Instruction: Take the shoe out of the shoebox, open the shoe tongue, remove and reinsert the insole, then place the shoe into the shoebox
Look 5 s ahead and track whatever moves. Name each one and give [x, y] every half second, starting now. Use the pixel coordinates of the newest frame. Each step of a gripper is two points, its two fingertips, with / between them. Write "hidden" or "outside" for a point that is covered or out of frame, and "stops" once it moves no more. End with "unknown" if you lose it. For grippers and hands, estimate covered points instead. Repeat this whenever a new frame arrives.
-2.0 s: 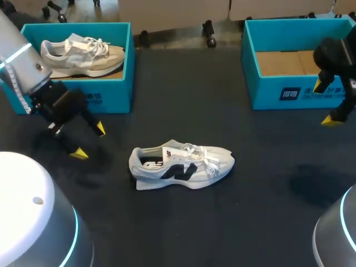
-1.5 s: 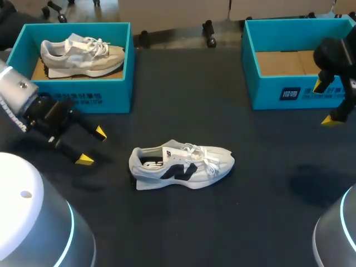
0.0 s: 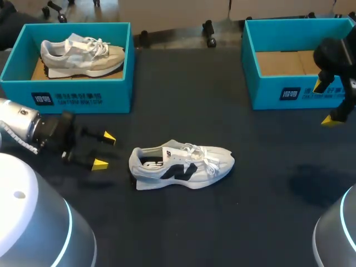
robot's left gripper: [114, 143]/[107, 164] [120, 151]/[116, 174] [126, 157]/[124, 180] [134, 160]/[133, 184] [142, 159]/[142, 183] [147, 157]/[147, 182] [149, 158]/[148, 179] stops
robot's right gripper: [326, 124]/[318, 95] [326, 124]/[318, 95] [326, 124]/[318, 95] [326, 124]/[318, 95] [326, 124]/[318, 95] [326, 124]/[318, 95] [326, 124]/[318, 95] [326, 124]/[318, 95] [326, 124]/[318, 95] [299, 115]/[303, 88] [264, 123]/[279, 101]

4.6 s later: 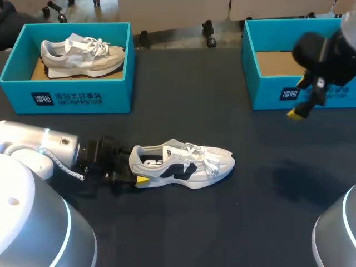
robot's right gripper: [293, 117]/[300, 91] [259, 126]/[275, 105] [229, 128]/[249, 109] [205, 128]/[226, 110] [190, 139]/[211, 122] [181, 146]/[201, 129] [180, 146]/[199, 129] [169, 141]/[196, 131] [159, 141]/[191, 137] [156, 145]/[188, 144] [156, 150]/[187, 148]

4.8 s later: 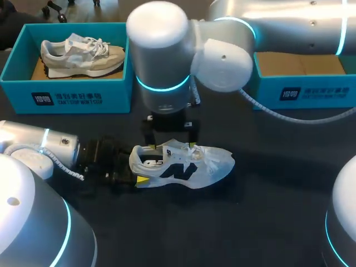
robot's right gripper: [157, 148]/[188, 146] [156, 153]/[186, 151] [161, 162]/[190, 157] [167, 161]/[195, 154] [175, 156]/[200, 150] [189, 153]/[197, 151] [205, 155]/[207, 154] [212, 156]/[221, 155] [212, 159]/[237, 156] [211, 158]/[241, 154] [203, 140]/[231, 129]

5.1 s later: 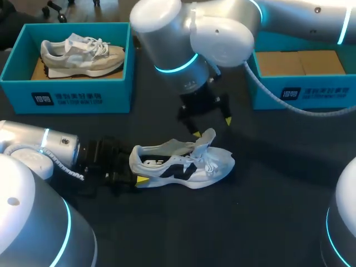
robot's right gripper: [202, 136]/[227, 125] [193, 122]/[199, 117] [177, 125]/[177, 125] [168, 139]/[168, 139] [162, 151]/[162, 151] [164, 152]/[164, 152] [168, 156]/[168, 156] [165, 159]/[165, 159] [169, 161]/[169, 159] [168, 162]/[170, 154] [168, 165]/[170, 156]

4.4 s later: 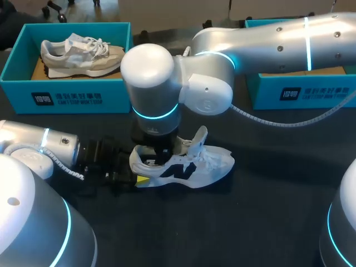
black insole: [180, 165] [180, 165] [180, 165] [180, 165] [181, 165] [181, 165] [183, 160] [179, 155] [174, 152] [170, 152] [161, 149]
robot's right gripper: [168, 162]/[170, 154] [168, 165]/[171, 155] [167, 167]/[169, 160] [170, 165]/[171, 162] [175, 170]/[176, 169] [180, 164]/[180, 164] [181, 154]/[182, 154] [179, 145]/[179, 145] [175, 143]/[175, 143] [168, 143]/[168, 142] [158, 140]/[158, 140]

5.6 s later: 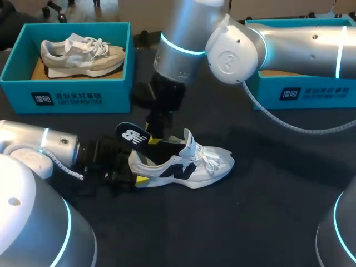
black insole: [159, 149] [159, 149] [159, 149] [159, 149] [159, 149] [158, 139] [161, 123] [166, 108] [171, 93] [173, 81] [179, 58]
robot's right gripper: [152, 143]/[149, 134] [155, 139]/[154, 131] [149, 137]/[149, 131] [144, 145]/[144, 138] [145, 145]/[145, 144] [142, 126]/[142, 126] [148, 103]/[148, 102] [158, 77]/[158, 76] [166, 64]/[166, 63] [164, 60]/[164, 59] [171, 39]/[171, 39]

